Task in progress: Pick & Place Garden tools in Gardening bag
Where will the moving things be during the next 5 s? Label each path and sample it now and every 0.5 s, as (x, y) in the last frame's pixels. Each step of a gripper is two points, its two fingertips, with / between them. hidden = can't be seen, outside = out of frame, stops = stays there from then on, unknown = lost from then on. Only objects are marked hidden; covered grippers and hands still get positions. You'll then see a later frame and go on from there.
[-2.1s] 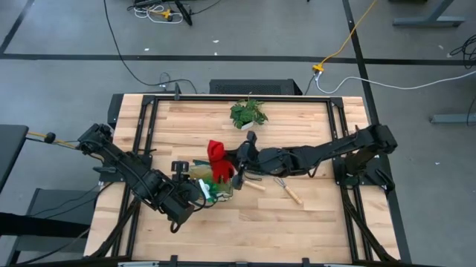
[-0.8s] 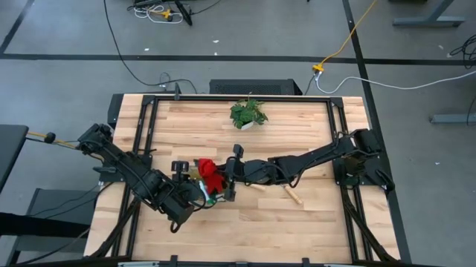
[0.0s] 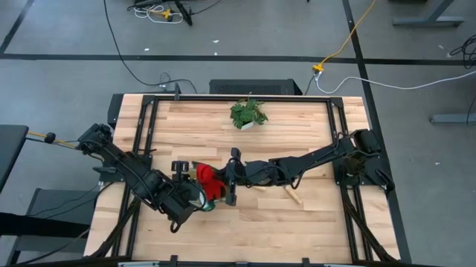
white and green spray bottle: (204, 199) (204, 199) (204, 200) (204, 200) (204, 199) (204, 198) (204, 198) (204, 202) (203, 206) (202, 208) (202, 210)
robot's left gripper: (192, 184)/(192, 194) (192, 184)/(192, 194) (192, 184)/(192, 194) (193, 183)/(192, 193) (193, 183)/(192, 193) (193, 183)/(192, 193) (193, 183)/(192, 193) (193, 182)/(193, 192) (194, 180)/(194, 190) (196, 175)/(196, 185) (197, 172)/(198, 181)
robot's right gripper: (209, 175)/(209, 175) (208, 174)/(208, 174) (204, 170)/(204, 170) (206, 174)/(206, 174) (206, 178)/(206, 178) (205, 172)/(205, 172) (206, 172)/(206, 171) (207, 179)/(207, 178) (207, 182)/(206, 177) stops

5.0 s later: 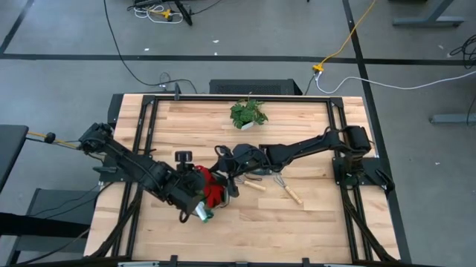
white and green spray bottle: (202, 211) (201, 209) (200, 209) (200, 209) (201, 209) (205, 204) (209, 199) stops
robot's left gripper: (197, 172)/(197, 181) (196, 167)/(197, 175) (195, 168)/(196, 176) (196, 157)/(197, 165) (200, 154)/(202, 162) (197, 167)/(198, 175) (201, 168)/(201, 175) (198, 168)/(199, 175) (195, 163)/(196, 171) stops
robot's right gripper: (208, 183)/(207, 172) (209, 183)/(208, 172) (209, 181)/(208, 170) (209, 181)/(208, 170) (210, 182)/(208, 172) (214, 174)/(214, 164) (220, 173)/(221, 163) (245, 173)/(248, 164) (253, 177)/(257, 167) (251, 173)/(254, 165) (248, 174)/(252, 165)

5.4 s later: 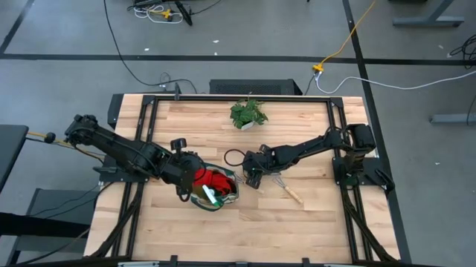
green pruning shears: (262, 174) (262, 174) (262, 173) (256, 170) (242, 162) (220, 165) (210, 175) (210, 180) stops
robot's right gripper: (248, 173)/(252, 165) (252, 175)/(256, 167) (254, 172)/(255, 168) (249, 172)/(250, 172) (239, 164)/(240, 163) (222, 169)/(222, 168) (209, 182)/(209, 181) (208, 187)/(208, 186) (211, 187)/(211, 186) (210, 189)/(210, 188) (209, 195)/(210, 187)

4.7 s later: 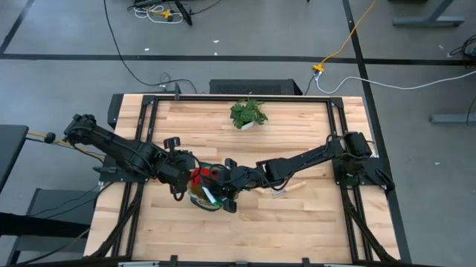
robot's right gripper: (210, 191)/(211, 188) (209, 194)/(210, 185) (220, 188)/(220, 181) (252, 194)/(253, 189) (281, 193)/(283, 188) (290, 190)/(292, 186) (292, 195)/(293, 190) (290, 195)/(293, 188) (288, 192)/(290, 185) (288, 195)/(290, 187) (288, 194)/(289, 193)

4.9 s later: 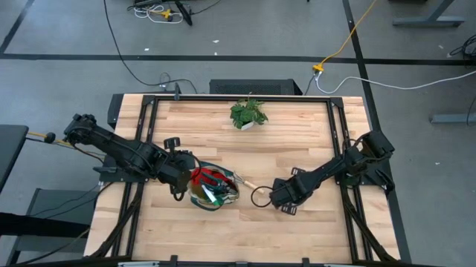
wooden-handled hand rake: hidden hidden (257, 177) (238, 174) (228, 180) (224, 183) (220, 186) (216, 189) stops
robot's right gripper: (288, 195)/(289, 191) (282, 192)/(283, 190) (255, 185)/(256, 183) (232, 180)/(233, 179) (221, 184)/(222, 182) (222, 190)/(222, 188) (220, 195)/(220, 190) (215, 198)/(215, 191) (215, 190)/(216, 184) (238, 181)/(239, 177) (249, 183)/(251, 179)

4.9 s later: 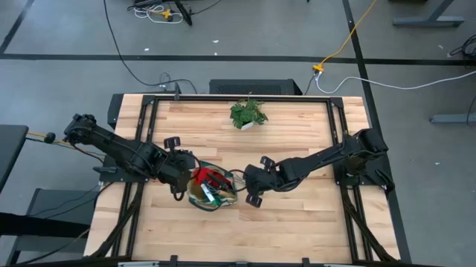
wooden-handled hand fork: (249, 185) (249, 185) (249, 185) (249, 185) (249, 185) (249, 185) (248, 179) (246, 171) (241, 165) (225, 173) (218, 178)
robot's left gripper: (189, 160)/(190, 167) (194, 162)/(195, 169) (198, 163)/(199, 171) stops
robot's right gripper: (247, 184)/(249, 180) (250, 183)/(252, 179) (251, 184)/(253, 180) (252, 184)/(254, 181) (251, 186)/(253, 182) (249, 189)/(252, 185) (248, 188)/(250, 185) (248, 180)/(249, 179) (242, 165)/(243, 163) (228, 177)/(229, 174) (219, 182)/(220, 180)

